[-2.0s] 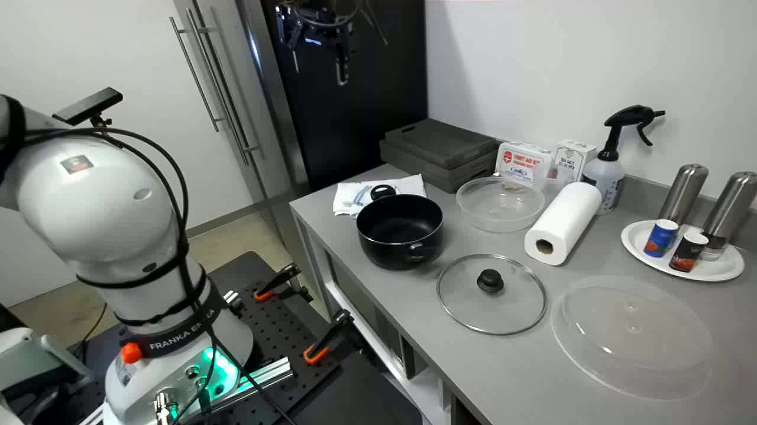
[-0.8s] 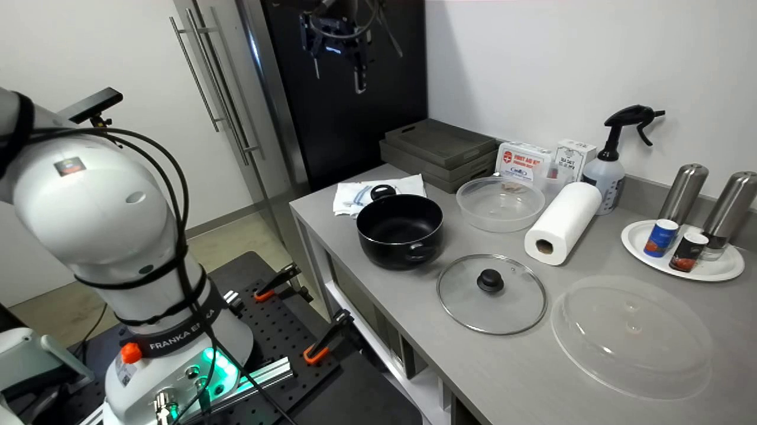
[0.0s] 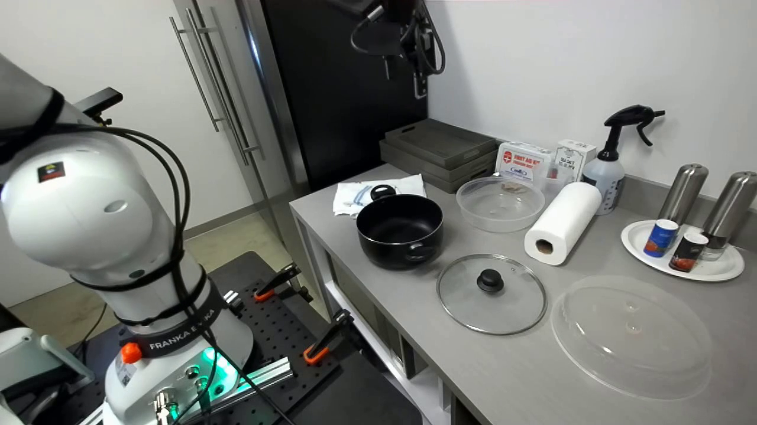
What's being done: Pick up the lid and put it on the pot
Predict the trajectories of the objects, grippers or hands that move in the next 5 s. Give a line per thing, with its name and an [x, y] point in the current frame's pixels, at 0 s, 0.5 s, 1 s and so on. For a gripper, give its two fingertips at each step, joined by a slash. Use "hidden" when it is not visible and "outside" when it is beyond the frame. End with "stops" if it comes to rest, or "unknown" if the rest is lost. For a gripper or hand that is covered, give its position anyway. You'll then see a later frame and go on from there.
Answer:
gripper: [423, 97]/[398, 81] [460, 107]/[440, 88] [485, 128]/[470, 107] [502, 153]/[493, 130] [513, 178]/[508, 154] [515, 191]/[514, 167] [520, 195]/[523, 171] [520, 211]/[526, 186] [510, 231]/[518, 207] [505, 243]/[515, 221] [508, 255]/[521, 233]

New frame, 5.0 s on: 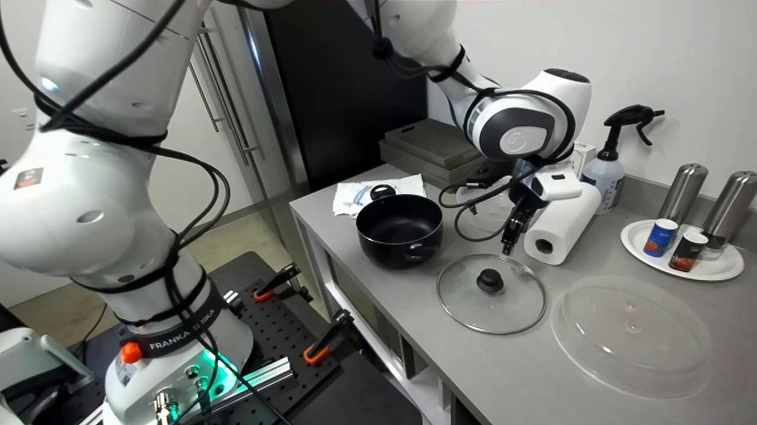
glass lid with black knob: [492, 294] [492, 294] [492, 294] [492, 294] [492, 294] [492, 293] [494, 291] [507, 279] [518, 262] [520, 216] [522, 170]
gripper: [508, 255]/[521, 233] [503, 270]/[518, 250] [499, 278]/[514, 258] [492, 279]/[509, 260] [483, 292]/[502, 272] [484, 290]/[500, 275] [488, 287]/[498, 276] [497, 281]/[508, 269] [514, 261]/[524, 247] [537, 217]/[544, 201] [529, 162]/[530, 147]

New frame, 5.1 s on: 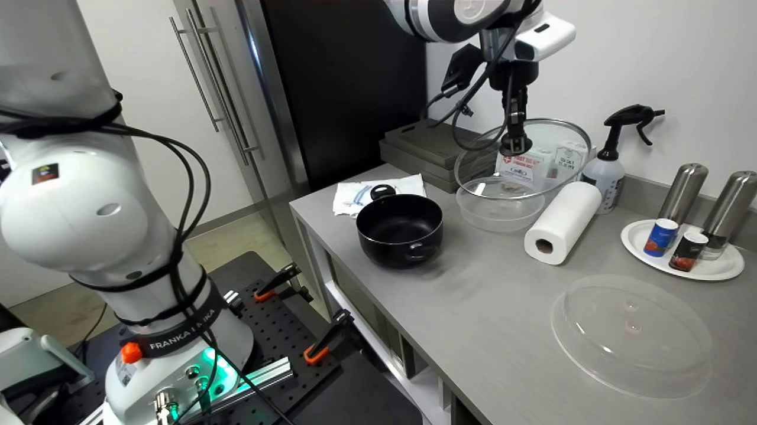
glass lid with black knob: [523, 158] [482, 138] [454, 135] [433, 143] [433, 163] [432, 172] [429, 184] [422, 195] [411, 205] [402, 212] [398, 212]
gripper: [520, 151]/[520, 138] [481, 125]/[477, 116] [449, 120]/[443, 113] [436, 133]/[429, 127] [436, 153]/[429, 147] [434, 164]/[427, 157] [432, 176]/[425, 169] [426, 188]/[419, 181] [415, 198]/[408, 192] [408, 204]/[400, 198] [403, 202]/[394, 196]

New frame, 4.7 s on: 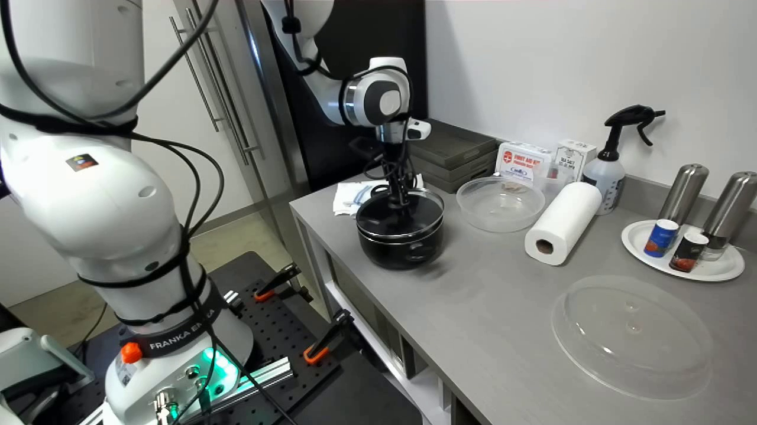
gripper: [405, 203]/[397, 197] [403, 202]/[394, 196] [405, 203]/[396, 197] [407, 207]/[398, 201] [407, 208]/[399, 202] [407, 208]/[399, 202] [406, 208]/[398, 202] [405, 208]/[396, 202] [408, 206]/[393, 196] [410, 204]/[393, 193] [412, 191]/[395, 180]

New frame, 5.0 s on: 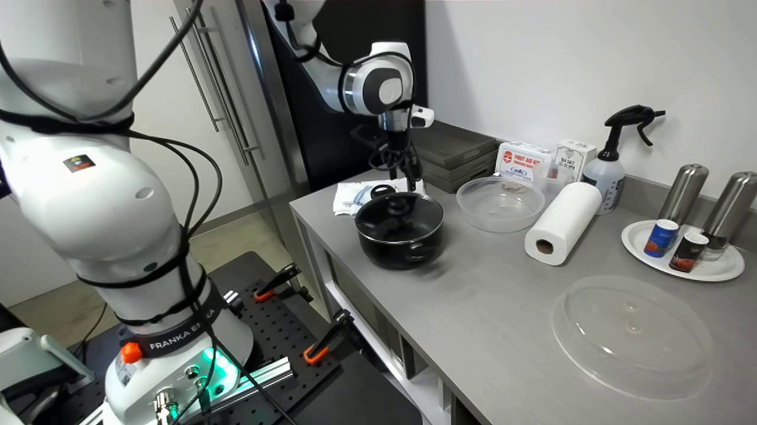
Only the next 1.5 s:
gripper: [412, 191]/[395, 180] [421, 163]/[403, 152] [440, 151]/[422, 139] [463, 155]/[446, 140]

